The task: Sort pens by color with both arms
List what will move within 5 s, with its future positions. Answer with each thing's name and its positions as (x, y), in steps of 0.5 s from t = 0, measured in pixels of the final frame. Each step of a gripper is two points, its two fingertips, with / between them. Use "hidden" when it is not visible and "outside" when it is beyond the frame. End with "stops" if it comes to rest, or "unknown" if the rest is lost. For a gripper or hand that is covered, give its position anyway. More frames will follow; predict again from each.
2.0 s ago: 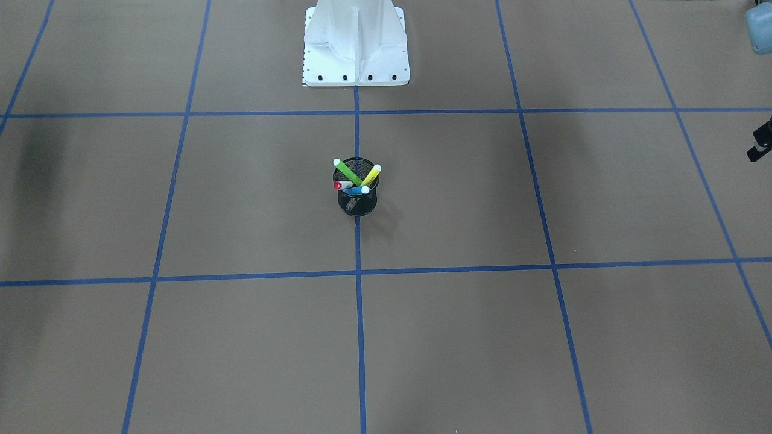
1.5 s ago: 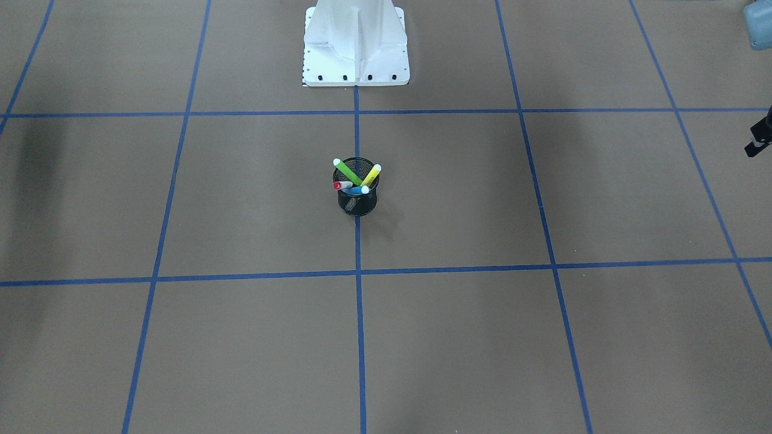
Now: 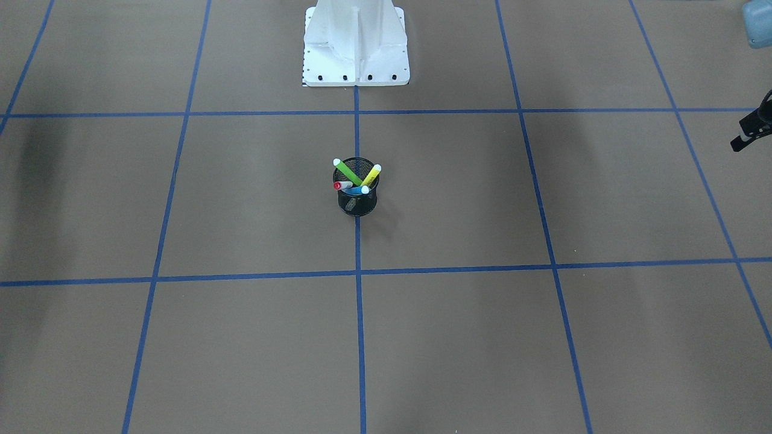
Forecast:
robot's right gripper: outside outside (112, 187)/(64, 195) (252, 172)/(202, 176) (349, 173)/(301, 173) (401, 193)/(360, 187) (386, 190)/(353, 184) (379, 190)/(353, 185) (374, 191)/(352, 188) (370, 192)/(353, 189) (366, 192)/(358, 191)

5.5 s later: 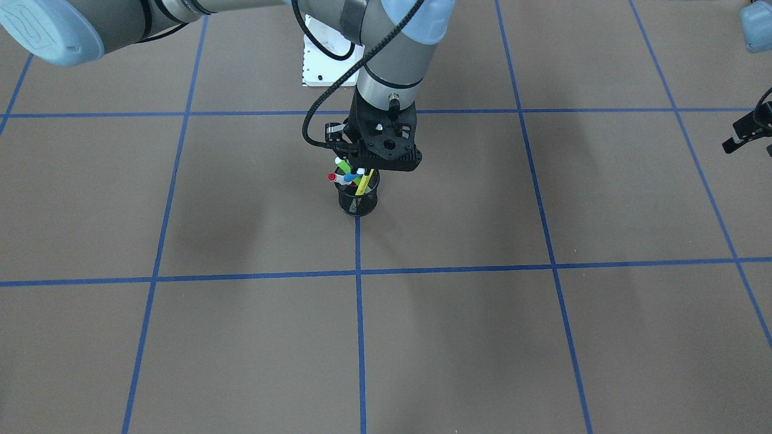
blue pen: (351, 178) (319, 227) (287, 277) (277, 317) (282, 343) (276, 339) (277, 330) (277, 322) stops
robot's left gripper: (768, 154)/(727, 150) (769, 156)/(727, 152) (770, 162)/(727, 157) (771, 166)/(728, 161) outside/(729, 163) outside/(730, 165) outside/(730, 165) (749, 178)/(707, 177) (635, 185)/(596, 193) (485, 164)/(446, 178) (404, 172)/(361, 193)
robot's right gripper: (364, 172)/(354, 171) (349, 180)/(338, 179) (276, 251)/(264, 252) (287, 302)/(276, 303) (285, 316)/(275, 317) (278, 312)/(268, 313) (277, 304)/(267, 305) (291, 292)/(250, 298) (269, 267)/(220, 278) (196, 281)/(148, 292) (102, 274)/(53, 285)

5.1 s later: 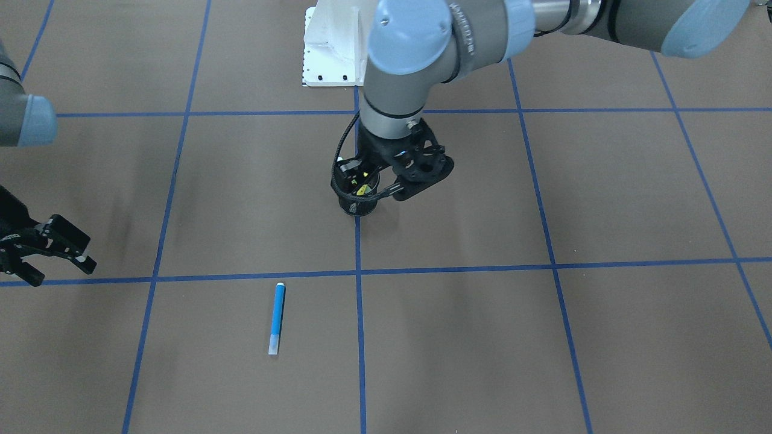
robot's left gripper: (395, 176)/(352, 198) (355, 184)/(315, 208) (356, 170)/(321, 191) (357, 169)/(325, 188) (356, 172)/(330, 188) (353, 177)/(336, 187) (344, 180)/(344, 180) (344, 175)/(336, 179) (359, 174)/(330, 189) (363, 184)/(336, 198) (364, 187)/(341, 198)
robot's right gripper: (93, 270)/(44, 282) (53, 245)/(7, 260) stops

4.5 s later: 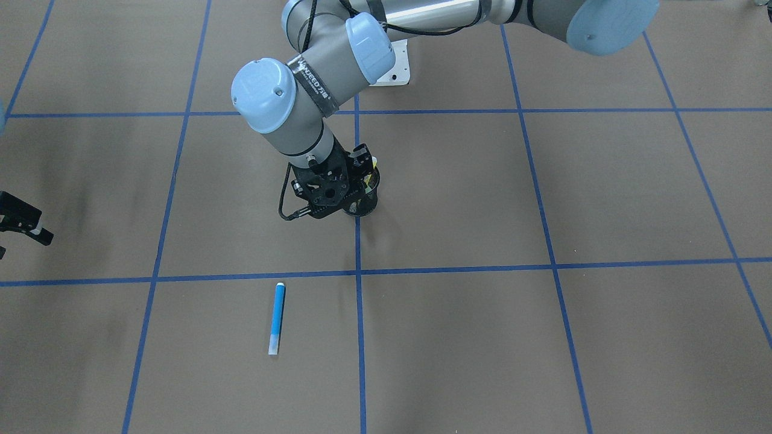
red and white marker: hidden hidden hidden hidden (345, 169) (348, 232) (351, 303) (351, 343) (349, 344) (344, 337) (338, 328)
robot's left gripper: (363, 184)/(337, 198) (364, 187)/(341, 198) (357, 190)/(349, 194) (350, 186)/(343, 189) (350, 169)/(340, 172) (367, 224)/(356, 227) (363, 313)/(352, 315) (360, 330)/(350, 332) (354, 329)/(345, 331) (348, 315)/(327, 320) (336, 294)/(286, 299)

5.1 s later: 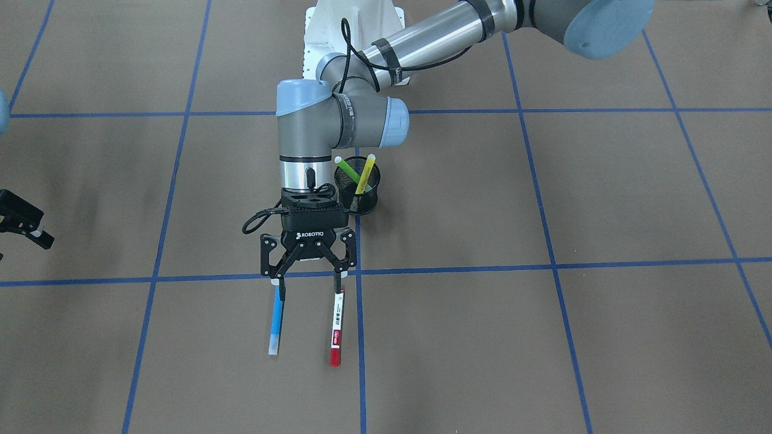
robot's left gripper: (336, 293)/(286, 298) (395, 290)/(344, 294) (518, 269)/(468, 267) (611, 248)/(562, 241) (623, 245)/(574, 239) stops
robot's right gripper: (51, 246)/(3, 262) (110, 254)/(65, 267) (235, 223)/(193, 235) (320, 177)/(280, 192) (346, 157)/(310, 172) (352, 155)/(324, 166) (351, 155)/(331, 164) (350, 161)/(337, 166) (356, 163)/(341, 169) (354, 164)/(340, 170) (349, 166)/(344, 168)

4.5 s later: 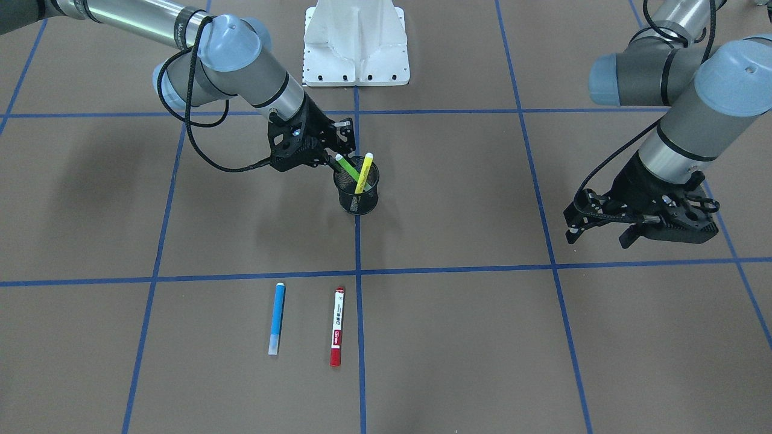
green pen: (352, 172) (353, 173) (353, 173) (353, 174) (352, 174) (353, 173) (353, 173) (353, 169) (353, 165) (343, 164) (331, 168)
robot's right gripper: (354, 164)/(340, 170) (349, 166)/(345, 168) (348, 166)/(348, 166) (352, 164)/(341, 168) (352, 162)/(329, 171) (352, 162)/(330, 170) (352, 161)/(336, 167) (348, 162)/(341, 164) (346, 152)/(339, 155) (326, 145)/(319, 147) (313, 156)/(305, 159)

